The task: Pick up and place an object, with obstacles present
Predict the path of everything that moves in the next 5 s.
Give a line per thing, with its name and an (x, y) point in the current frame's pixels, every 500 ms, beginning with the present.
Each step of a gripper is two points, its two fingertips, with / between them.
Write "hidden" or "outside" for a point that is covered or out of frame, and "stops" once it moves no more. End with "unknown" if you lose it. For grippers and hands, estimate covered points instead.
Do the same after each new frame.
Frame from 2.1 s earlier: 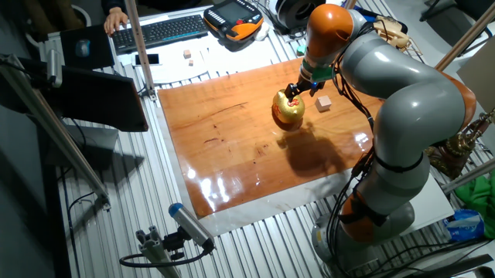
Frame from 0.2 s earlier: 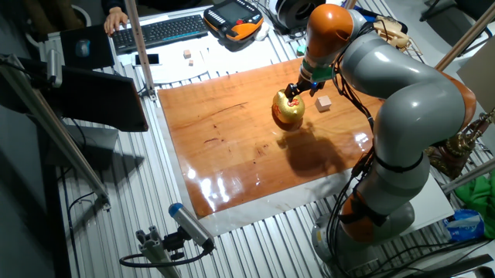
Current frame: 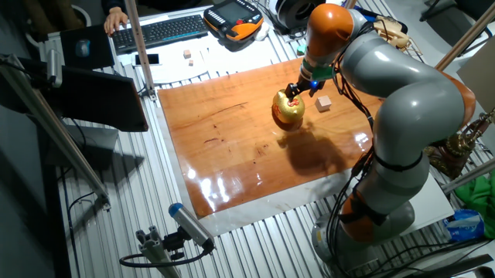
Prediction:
gripper: (290, 101)/(309, 96) (293, 100)/(304, 98) (296, 100)/(300, 99) (298, 100)/(298, 100) (299, 100)/(299, 100) (303, 100)/(303, 100) (306, 99)/(306, 99) (311, 100)/(311, 100) (319, 100)/(319, 100) (322, 97)/(322, 97) (323, 98)/(323, 98)

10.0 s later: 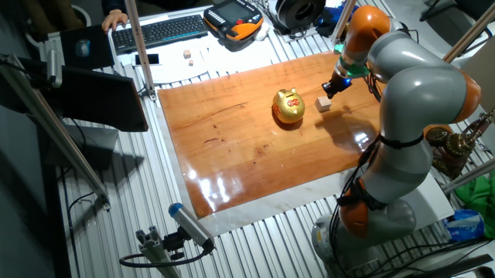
gripper: (328, 97)/(328, 97) (331, 97)/(331, 97) (331, 98)/(331, 98) (329, 98)/(331, 98) (326, 99)/(335, 96) (325, 101)/(339, 97) (324, 103)/(337, 99) stops

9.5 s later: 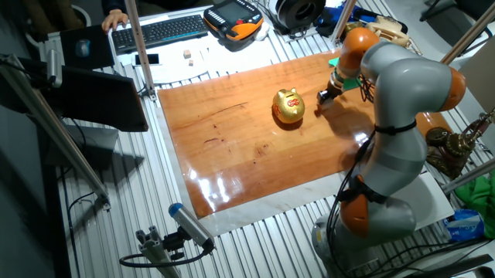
small wooden cube: (326, 102) (329, 101) (333, 100) stops
gripper: (320, 103)/(329, 100) (322, 101)/(331, 99) (324, 100)/(333, 99) (330, 99)/(340, 97) stops

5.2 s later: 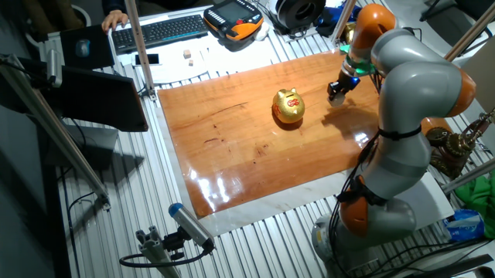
small wooden cube: (336, 99) (329, 95) (322, 94) (313, 97) (313, 97) (314, 97) (313, 97) (308, 97) (301, 98) (295, 102) (295, 103)
gripper: (331, 100)/(340, 97) (323, 96)/(333, 94) (314, 94)/(324, 92) (307, 97)/(317, 95) (307, 97)/(317, 95) (307, 97)/(317, 95) (307, 97)/(317, 95) (303, 96)/(313, 95) (295, 98)/(305, 96) (289, 102)/(300, 100) (290, 103)/(300, 100)

